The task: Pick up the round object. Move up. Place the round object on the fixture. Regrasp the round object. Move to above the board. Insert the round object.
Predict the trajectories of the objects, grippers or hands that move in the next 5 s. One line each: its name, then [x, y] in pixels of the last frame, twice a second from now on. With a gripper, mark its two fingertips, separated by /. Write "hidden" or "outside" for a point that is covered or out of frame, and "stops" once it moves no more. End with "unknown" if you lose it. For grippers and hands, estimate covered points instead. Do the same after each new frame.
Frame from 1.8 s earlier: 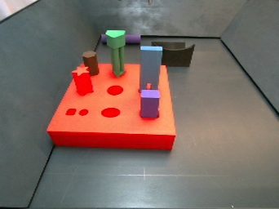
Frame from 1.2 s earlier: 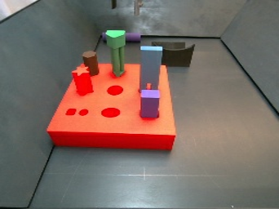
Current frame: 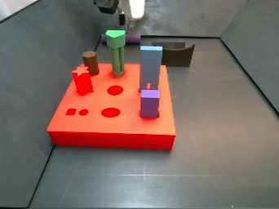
purple cylinder: [121, 39] [121, 38] [121, 38] [121, 38] [121, 38] [121, 38] [120, 40] [121, 40] [122, 39] [122, 35] [122, 26]
gripper: [132, 35]/[123, 27] [129, 38]/[124, 29] [125, 39]/[123, 31] [122, 41]/[123, 32] [122, 44]/[122, 35] [120, 47]/[121, 38] [120, 50]/[121, 41] [120, 47]/[121, 43] [121, 47]/[121, 43] [122, 43]/[122, 39] [122, 33]/[122, 29]

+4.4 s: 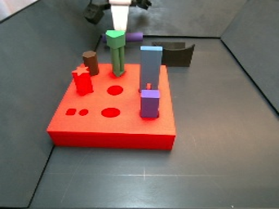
purple cylinder: [123, 37] [122, 28] [122, 19] hidden hidden hidden [131, 0] [149, 0] [162, 0] [175, 0] [176, 1]
gripper: [122, 44]/[122, 40] [121, 34]/[121, 31] [122, 25]/[122, 22] [121, 15]/[121, 13] [120, 3]/[120, 1] outside outside [161, 1]/[149, 1] [174, 4]/[161, 5] [185, 5]/[171, 7] [185, 5]/[171, 6]

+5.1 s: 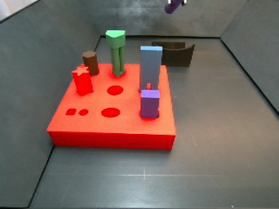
purple cylinder: [175, 1] [175, 20] [175, 39] [174, 41] [172, 44] stops
gripper: [185, 6]/[171, 6] [181, 27]/[168, 27] [180, 47]/[169, 46] [186, 48]/[164, 47] [192, 33]/[164, 33] [196, 12]/[167, 12] outside outside outside outside outside

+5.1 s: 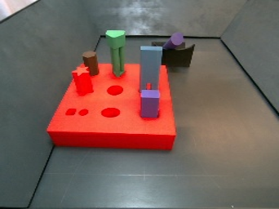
purple cylinder: [172, 44] [172, 44] [172, 44] [172, 44] [172, 43] [178, 21] [181, 3] hidden hidden hidden [136, 0]
gripper: outside outside [195, 12]/[165, 10] [191, 34]/[163, 34] [182, 45]/[170, 45] [187, 23]/[174, 23] outside outside outside outside outside

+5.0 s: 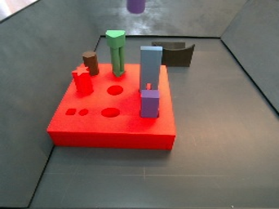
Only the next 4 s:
purple cylinder: [136, 0] [134, 0] [123, 0] [123, 19] [123, 38] [116, 50] [111, 57] [112, 65] [116, 75]
gripper: outside outside outside outside [135, 25]/[113, 25] [129, 39]/[108, 39] [120, 45]/[100, 45] [120, 54]/[101, 54] [126, 68]/[108, 67]

